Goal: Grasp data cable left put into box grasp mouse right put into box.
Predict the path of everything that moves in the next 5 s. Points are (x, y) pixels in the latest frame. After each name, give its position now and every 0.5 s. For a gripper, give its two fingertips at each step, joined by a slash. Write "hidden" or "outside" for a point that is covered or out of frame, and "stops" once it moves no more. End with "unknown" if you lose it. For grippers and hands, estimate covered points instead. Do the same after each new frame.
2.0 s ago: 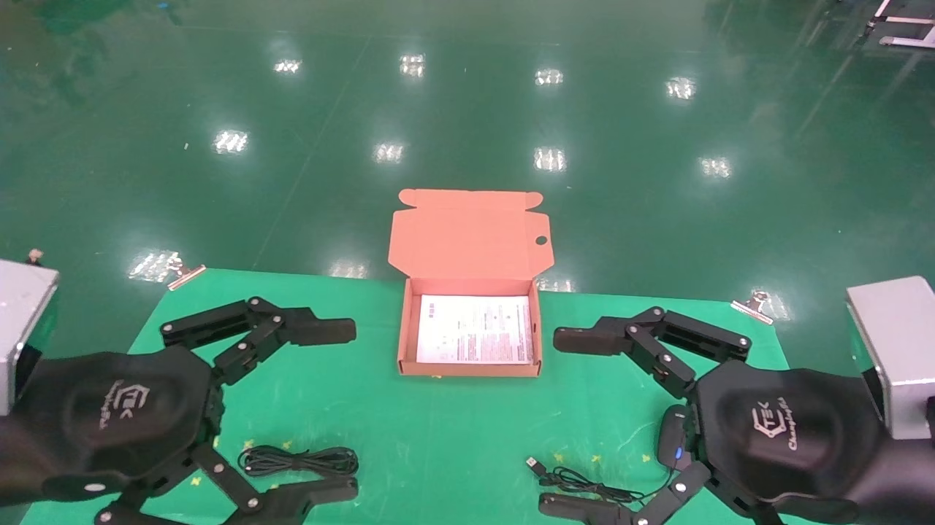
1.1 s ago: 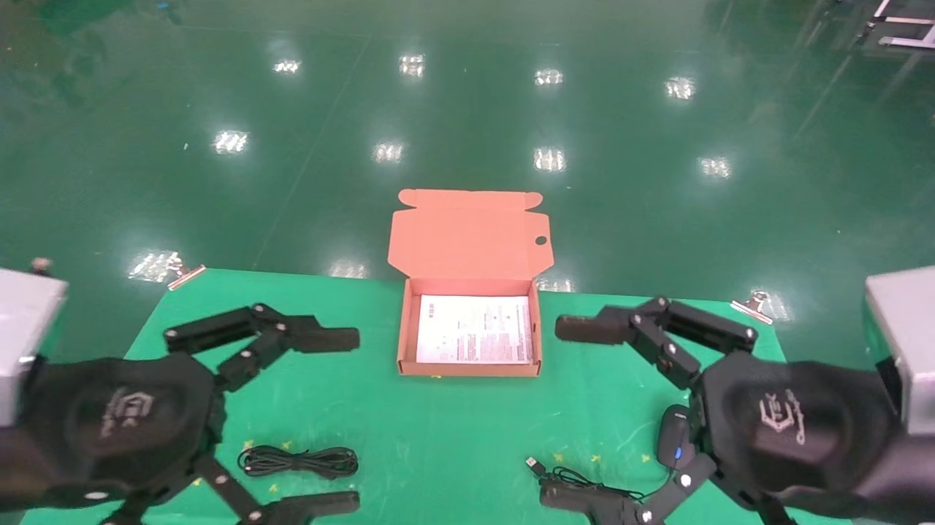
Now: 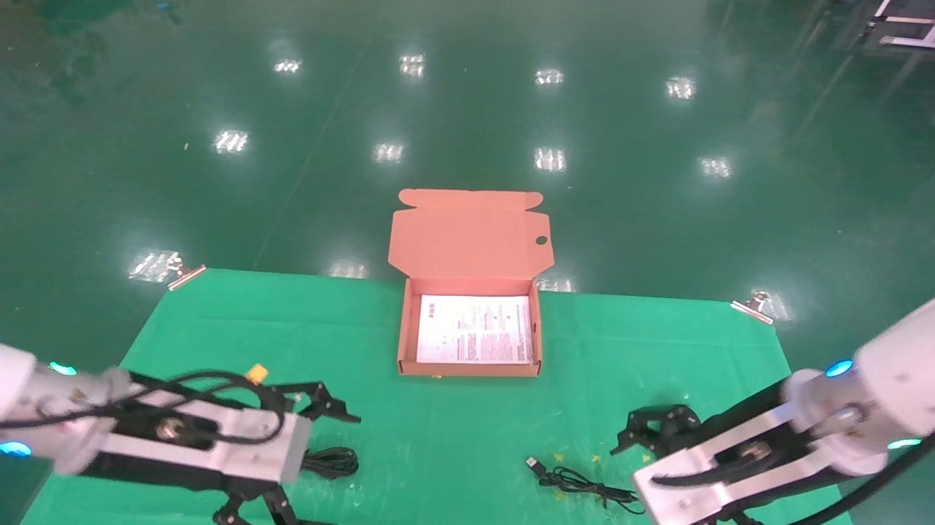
coiled black data cable: (298, 461) (298, 461) (298, 461) (298, 461) (298, 461) (298, 461) (300, 462) (303, 463) (273, 429) (304, 271) (352, 190)
black wired mouse: (676, 439) (676, 439) (676, 439) (676, 439) (676, 439) (676, 439) (676, 439) (676, 439) (669, 446) (564, 267) (504, 193)
robot's left gripper: outside/(355, 440) outside/(339, 452) (301, 511)/(316, 448) (296, 503)/(298, 445) (294, 503)/(295, 446) (295, 499)/(297, 447) (299, 488)/(300, 459) (300, 479)/(300, 469) (278, 440)/(278, 432) (294, 304)/(293, 296) (338, 214)/(337, 206)
robot's right gripper: outside/(610, 472) outside/(626, 472) outside/(620, 477) outside/(612, 472) outside/(607, 472) outside/(607, 474) (617, 518)/(608, 488) (613, 508)/(611, 499) (623, 450)/(622, 446) (587, 253)/(587, 249) (486, 121)/(486, 116)

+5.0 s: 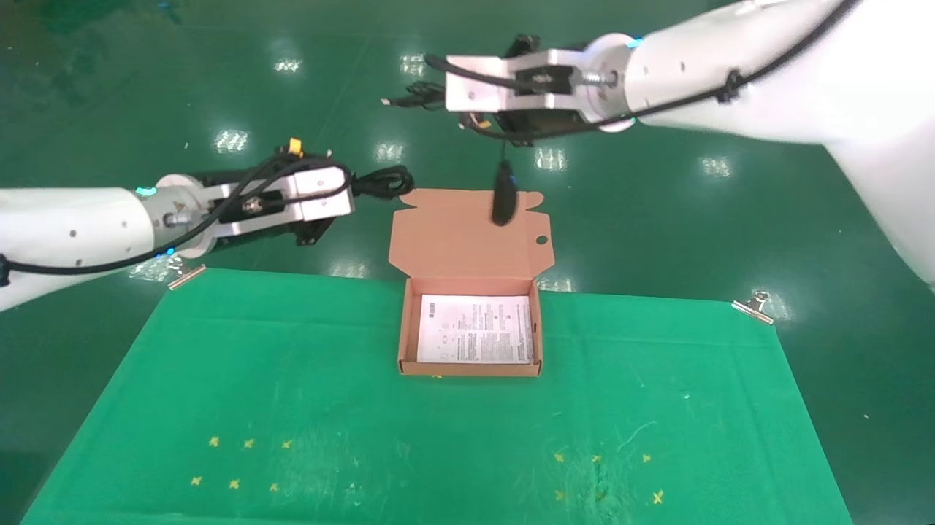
coiled black data cable: (352, 190) (328, 190) (278, 207) (268, 211) (269, 210) (269, 210) (277, 216) (319, 237) (393, 266) (456, 294) (470, 314)
black wired mouse: (504, 193) (498, 191) (472, 226) (453, 269) (437, 311) (440, 335) (448, 347) stops
robot's left gripper: (338, 214)/(337, 206) (326, 196)/(325, 188) (267, 215)/(266, 208) (258, 219)/(256, 212) (257, 219)/(256, 212) (257, 219)/(256, 212) (262, 223)/(261, 216) (304, 251)/(303, 244) (377, 279)/(377, 272) (440, 299)/(440, 292) (456, 324)/(456, 318)
robot's right gripper: (486, 121)/(486, 116) (456, 111)/(456, 106) (445, 168)/(445, 164) (434, 224)/(434, 220) (414, 267)/(414, 263) (444, 301)/(444, 298) (457, 318)/(458, 314) (482, 311)/(484, 298) (557, 296)/(563, 264) (631, 306)/(643, 253) (678, 293)/(694, 232)

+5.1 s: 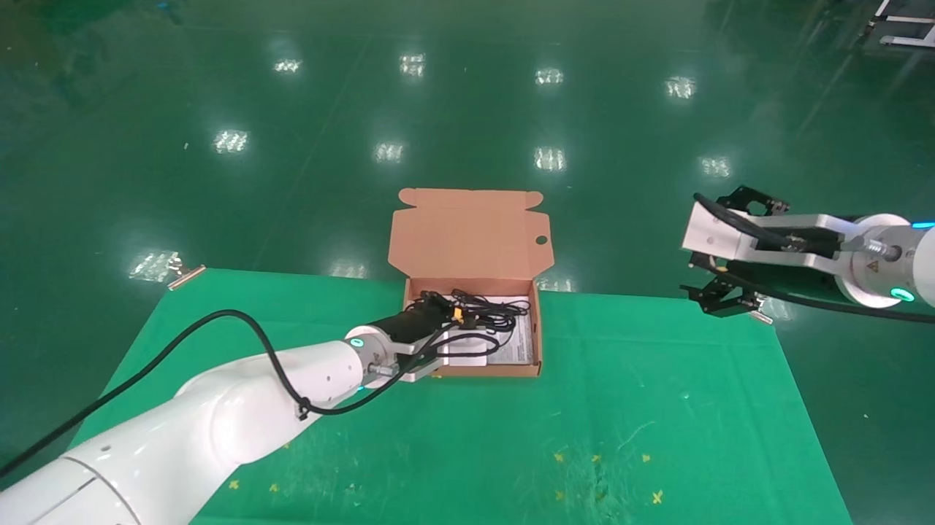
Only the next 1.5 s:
robot's left gripper: (456, 325)/(456, 319) (451, 309)/(451, 297) (437, 253)/(430, 222) (428, 306)/(409, 259)
robot's right gripper: (682, 290)/(699, 229) (683, 276)/(699, 213) (682, 240)/(691, 173) (630, 319)/(641, 255)

